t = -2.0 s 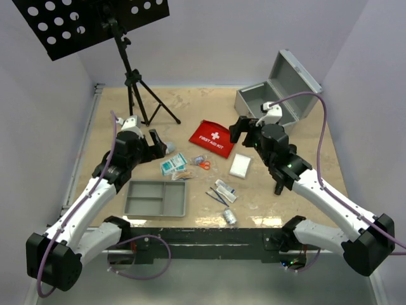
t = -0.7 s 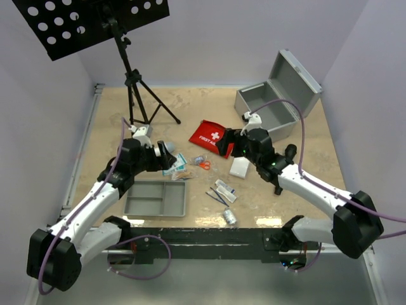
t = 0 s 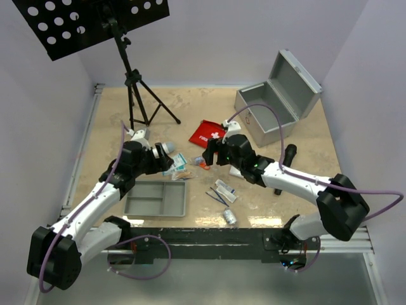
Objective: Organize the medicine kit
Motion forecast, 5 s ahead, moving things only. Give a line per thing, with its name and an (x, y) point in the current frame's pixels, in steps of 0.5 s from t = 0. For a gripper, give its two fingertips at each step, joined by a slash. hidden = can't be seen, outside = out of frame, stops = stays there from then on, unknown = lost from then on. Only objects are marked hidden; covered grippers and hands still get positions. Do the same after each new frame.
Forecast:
white gauze pad: (240, 166) (240, 166) (240, 166) (240, 166) (240, 167) (207, 172) (187, 184) (177, 193) (176, 201) stops
robot's left gripper: (157, 163)/(172, 161) (156, 163)/(171, 159) (151, 160)/(167, 155) (147, 160)/(164, 155) (147, 159)/(163, 154) (138, 154)/(153, 146) (128, 158)/(143, 149) (127, 159)/(142, 150) (125, 161)/(140, 151) (126, 161)/(141, 151) (129, 164)/(144, 156)
robot's right gripper: (204, 154)/(221, 150) (225, 148)/(245, 152) (230, 155)/(250, 160) (231, 160)/(249, 165) (235, 162)/(247, 165) (198, 170)/(211, 169) (174, 185)/(186, 183) (167, 189)/(180, 188) (164, 196)/(183, 195) (163, 190)/(183, 188) (176, 188)/(176, 188)

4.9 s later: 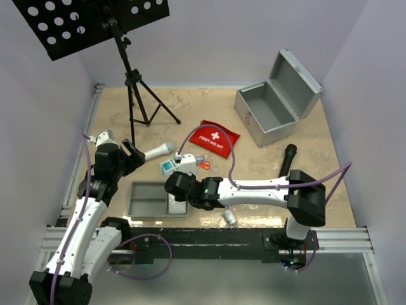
robot's left gripper: (128, 164)/(143, 155) (131, 164)/(145, 155) (135, 164)/(149, 157) (135, 164)/(149, 157) (137, 161)/(151, 154) (141, 164)/(158, 158) stops
robot's right gripper: (176, 189)/(178, 189) (175, 188)/(175, 188) (177, 189)/(177, 189) (180, 182)/(180, 182) (197, 145)/(213, 142) (190, 158)/(205, 153) (172, 158)/(186, 151) (175, 157)/(187, 151) (175, 162)/(186, 157) (178, 160)/(184, 158) (183, 159)/(183, 159)

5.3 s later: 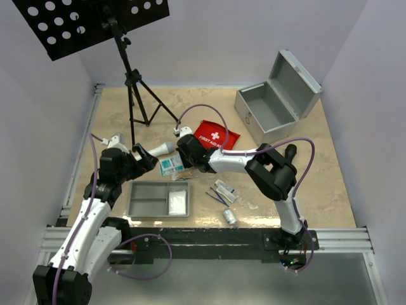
white gauze pad: (178, 203) (178, 203) (178, 203) (178, 203) (178, 203) (178, 203) (178, 203) (178, 203) (178, 203) (181, 203) (190, 201)
grey divided tray: (159, 199) (159, 199) (159, 199) (159, 199) (159, 199) (159, 199) (159, 199) (159, 199) (160, 200) (163, 204) (173, 204)
teal and white packet: (171, 163) (171, 163) (171, 163) (171, 163) (171, 162) (170, 161) (163, 157) (154, 153) (153, 154) (153, 154) (158, 154)
robot's left gripper: (140, 167)/(157, 159) (156, 169)/(163, 166) (157, 168)/(161, 165) (159, 168)/(162, 165) (161, 166)/(163, 165) (164, 164)/(164, 164) (158, 155)/(158, 155) (150, 155)/(150, 155) (149, 157)/(149, 157) (150, 157)/(150, 157) (154, 157)/(154, 157)
robot's right gripper: (185, 159)/(185, 159) (185, 159)/(185, 159) (185, 159)/(185, 159) (184, 159)/(184, 159) (185, 159)/(185, 159) (185, 159)/(185, 159) (184, 152)/(190, 149) (186, 179)/(193, 176) (185, 190)/(190, 187) (188, 189)/(189, 189) (196, 186)/(197, 186)

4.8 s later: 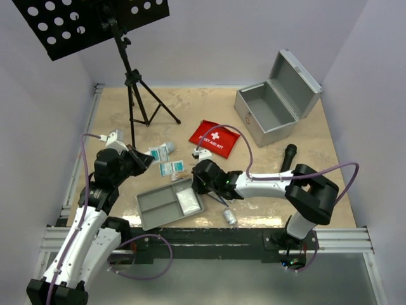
white gauze pad: (188, 201) (200, 189) (212, 172) (217, 174) (218, 176) (218, 176) (218, 176) (218, 176) (218, 177) (215, 179) (214, 180)
grey divided tray: (170, 203) (182, 191) (194, 172) (200, 173) (201, 175) (201, 175) (201, 175) (201, 176) (201, 177) (198, 179) (197, 179)
teal and white packet: (157, 154) (160, 147) (165, 141) (175, 154) (177, 156) (186, 166) (187, 173) (188, 177) (189, 186) (187, 189) (187, 189)
robot's left gripper: (153, 157)/(153, 157) (154, 147)/(154, 147) (156, 142)/(156, 142) (167, 158)/(167, 158) (169, 160)/(169, 160) (180, 170)/(180, 170) (178, 175)/(178, 175) (181, 182)/(181, 182) (181, 188)/(181, 188) (172, 187)/(181, 182) (166, 173)/(176, 169)
robot's right gripper: (194, 186)/(194, 186) (206, 171)/(207, 171) (222, 157)/(223, 156) (225, 160)/(226, 160) (221, 160)/(230, 159) (222, 151)/(231, 150) (222, 151)/(231, 150) (222, 152)/(231, 151) (223, 153)/(232, 152) (223, 153)/(232, 152) (224, 162)/(232, 161)

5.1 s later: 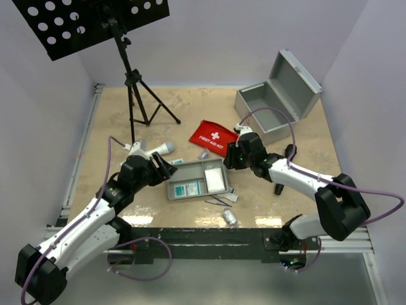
white gauze pad: (214, 180) (214, 180) (214, 180) (215, 181) (218, 183) (209, 178) (197, 199) (196, 199) (198, 195) stops
grey divided tray: (197, 179) (197, 179) (197, 179) (198, 180) (201, 187) (191, 182) (179, 204) (179, 201) (180, 196) stops
teal and white packet: (187, 189) (187, 189) (187, 189) (187, 189) (192, 199) (183, 195) (169, 218) (167, 214) (167, 208) stops
teal and white packet: (172, 166) (172, 166) (172, 166) (172, 166) (172, 166) (172, 166) (172, 166) (172, 166) (172, 165) (172, 161) (171, 158)
bag of cotton swabs: hidden hidden hidden hidden (185, 177) hidden (185, 177) (186, 174) (186, 170) (184, 165) (182, 160)
robot's left gripper: (165, 173)/(176, 168) (157, 157)/(165, 152) (158, 170)/(165, 166) (156, 167)/(165, 162) (154, 155)/(163, 149) (151, 140)/(160, 135) (151, 142)/(160, 137) (152, 149)/(161, 143) (153, 148)/(162, 143) (153, 148)/(163, 143) (154, 153)/(163, 148)
robot's right gripper: (224, 162)/(232, 161) (222, 164)/(229, 162) (222, 165)/(229, 164) (221, 165)/(228, 164) (222, 167)/(222, 167) (211, 159)/(211, 158) (198, 180)/(199, 180) (199, 187)/(199, 187) (206, 176)/(206, 176) (213, 163)/(213, 163) (202, 178)/(202, 178)

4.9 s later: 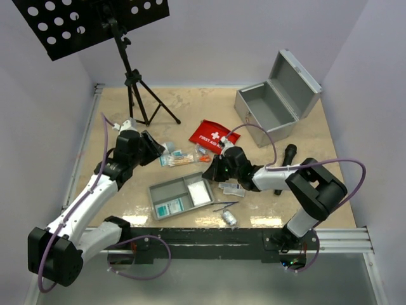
robot's left gripper: (154, 153)/(163, 148) (154, 153)/(163, 148) (154, 152)/(163, 147) (150, 154)/(159, 149) (153, 164)/(162, 160) (155, 166)/(163, 162) (155, 167)/(163, 163) (153, 166)/(161, 161) (146, 153)/(154, 148) (156, 164)/(163, 160) (157, 164)/(163, 161)
robot's right gripper: (204, 176)/(204, 176) (201, 180)/(204, 180) (201, 167)/(211, 167) (191, 147)/(199, 145) (195, 152)/(201, 151) (195, 156)/(199, 155) (196, 156)/(197, 155) (196, 147)/(196, 147) (187, 152)/(194, 149) (196, 155)/(202, 154) (195, 156)/(199, 155)

